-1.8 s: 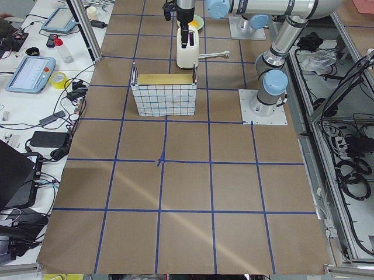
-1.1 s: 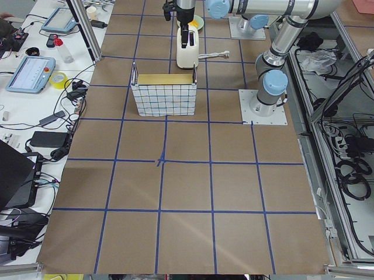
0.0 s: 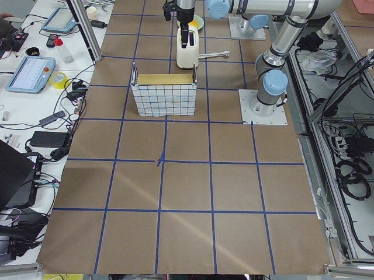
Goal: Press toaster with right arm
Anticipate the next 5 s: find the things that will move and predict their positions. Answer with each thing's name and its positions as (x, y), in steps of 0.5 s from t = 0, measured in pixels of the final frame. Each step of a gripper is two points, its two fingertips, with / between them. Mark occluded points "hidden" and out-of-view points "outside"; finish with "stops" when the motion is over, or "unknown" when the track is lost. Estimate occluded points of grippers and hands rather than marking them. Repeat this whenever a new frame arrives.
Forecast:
robot's right gripper: outside outside outside (180, 1)/(180, 1) (185, 7)/(185, 7) (190, 13)/(190, 13) (193, 17)/(193, 17) (193, 20)/(193, 20) (193, 22)/(193, 22) (192, 24)/(192, 24) (192, 27)/(192, 27)

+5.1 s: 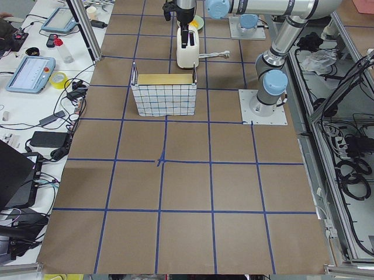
robot's right gripper: (192, 27)/(192, 27) (193, 29)/(193, 29) (192, 28)/(192, 28) (191, 25)/(191, 25) (186, 17)/(186, 17) (181, 2)/(181, 2) outside outside outside outside outside

